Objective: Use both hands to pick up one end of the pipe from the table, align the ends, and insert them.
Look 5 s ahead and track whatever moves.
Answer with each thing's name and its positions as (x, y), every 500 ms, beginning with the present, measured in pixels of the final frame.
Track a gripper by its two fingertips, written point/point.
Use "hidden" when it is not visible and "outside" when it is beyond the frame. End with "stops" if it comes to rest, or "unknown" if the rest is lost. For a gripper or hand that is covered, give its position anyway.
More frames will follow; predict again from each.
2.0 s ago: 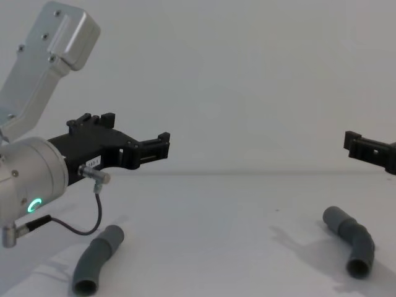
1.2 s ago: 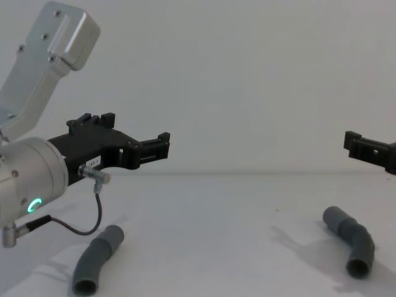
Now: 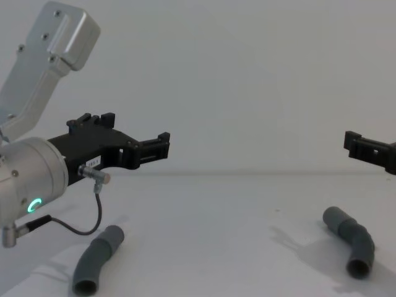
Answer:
left gripper: (109, 121)/(165, 141) (109, 121)/(165, 141) (110, 132)/(166, 152) (83, 158)/(146, 173) (53, 185)/(122, 196) (46, 216)/(115, 225) (49, 223)/(119, 232) (54, 225)/(123, 234) (63, 224)/(130, 231) (78, 226)/(141, 233) (86, 235)/(148, 242)

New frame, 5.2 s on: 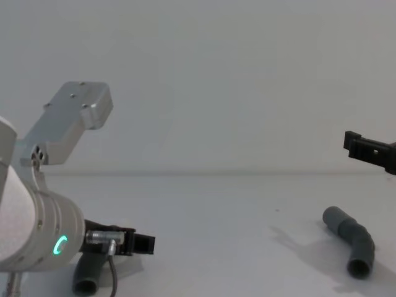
left gripper: (90, 238)/(150, 245) (91, 240)/(145, 246) (92, 243)/(140, 247) (98, 245)/(121, 247) stops
right gripper: (351, 140)/(395, 134) (351, 140)/(395, 134) (351, 140)/(395, 134) (351, 140)/(395, 134) (351, 140)/(395, 134) (351, 140)/(395, 134) (345, 142)/(395, 136) (326, 157)/(382, 152) (316, 177)/(373, 173) (323, 190)/(380, 186) (334, 202)/(390, 197)

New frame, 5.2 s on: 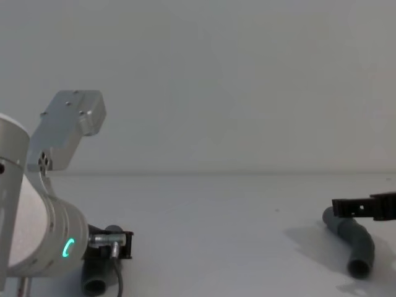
gray hose with white connector: (103, 256) (103, 256) (103, 256) (103, 256) (103, 256) (103, 256) (103, 256) (103, 256) (103, 256) (106, 251) (109, 232)
gray corrugated hose: (354, 239) (354, 239) (354, 239) (354, 239) (354, 239) (355, 239) (357, 240) (360, 237) (361, 237) (361, 238) (368, 225)
left gripper: (98, 245)/(121, 247) (98, 245)/(121, 247) (98, 245)/(121, 247) (98, 245)/(121, 247) (98, 245)/(121, 247) (98, 245)/(121, 247) (98, 245)/(121, 247) (98, 245)/(121, 247) (98, 245)/(121, 247) (101, 240)/(123, 243) (106, 221)/(128, 227)
right gripper: (338, 207)/(394, 202) (337, 217)/(393, 211) (339, 225)/(395, 218) (340, 234)/(394, 227) (336, 239)/(391, 232) (334, 245)/(388, 237) (343, 245)/(381, 239) (353, 243)/(373, 238) (353, 243)/(373, 238) (353, 244)/(374, 239) (361, 235)/(380, 227)

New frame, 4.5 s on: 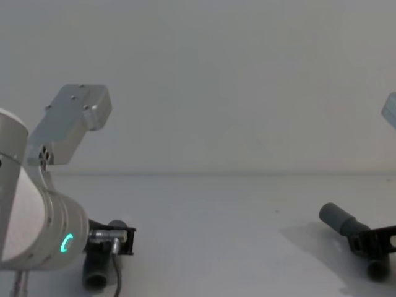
gray hose with white connector: (106, 251) (109, 232) (112, 213) (115, 194) (132, 185) (147, 179) (155, 180) (161, 187) (165, 197) (176, 198) (188, 201)
gray corrugated hose: (361, 238) (368, 225) (375, 213) (381, 201) (381, 204) (380, 207) (375, 212) (374, 216) (376, 217) (376, 224) (375, 231)
left gripper: (101, 240)/(123, 243) (106, 221)/(128, 227) (112, 202)/(133, 211) (117, 183)/(137, 196) (133, 175)/(154, 190) (148, 169)/(169, 185) (156, 168)/(176, 187) (162, 175)/(180, 195) (167, 185)/(183, 207) (178, 186)/(192, 210) (190, 189)/(202, 214)
right gripper: (353, 244)/(374, 239) (361, 235)/(380, 227) (368, 225)/(387, 216) (376, 216)/(394, 204) (375, 219)/(393, 206) (373, 223)/(391, 207) (368, 228)/(385, 211) (368, 230)/(383, 213) (370, 232)/(385, 214) (369, 240)/(384, 221) (369, 246)/(384, 227)

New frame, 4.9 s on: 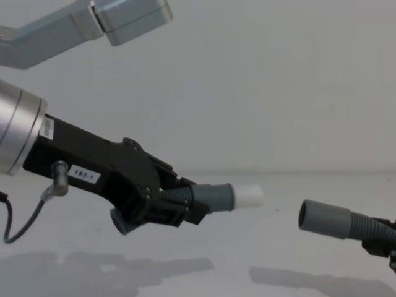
gray hose with white connector: (186, 200) (196, 204) (206, 208) (213, 211) (216, 214) (219, 215) (222, 210) (220, 213) (220, 214) (224, 216) (227, 219)
gray corrugated hose: (375, 231) (375, 233) (376, 235) (376, 235) (376, 233) (378, 235) (377, 241) (378, 241) (380, 238) stops
left gripper: (188, 188)/(200, 213) (199, 191)/(210, 217) (209, 194)/(219, 221) (217, 197)/(226, 224) (219, 200)/(229, 228) (221, 202)/(231, 229) (225, 197)/(235, 224) (223, 200)/(233, 227) (223, 201)/(233, 228) (227, 203)/(237, 230) (229, 206)/(239, 233)
right gripper: (369, 246)/(384, 227) (369, 247)/(384, 228) (370, 249)/(384, 229) (370, 249)/(383, 230) (370, 247)/(383, 228) (371, 249)/(385, 230) (371, 256)/(384, 236) (371, 255)/(385, 235) (373, 253)/(387, 233) stops

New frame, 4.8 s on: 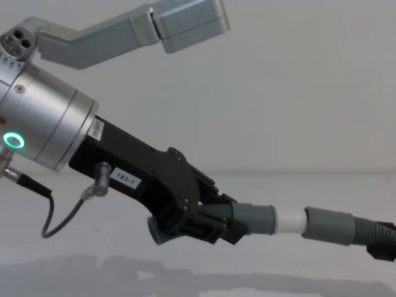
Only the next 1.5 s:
gray corrugated hose: (380, 236) (375, 239) (371, 241) (368, 244)
left gripper: (230, 205)/(239, 232) (229, 207)/(239, 235) (228, 209)/(238, 238) (227, 211)/(238, 240)
right gripper: (374, 251)/(387, 231) (370, 253)/(383, 233) (365, 256)/(379, 236) (362, 259)/(376, 238)

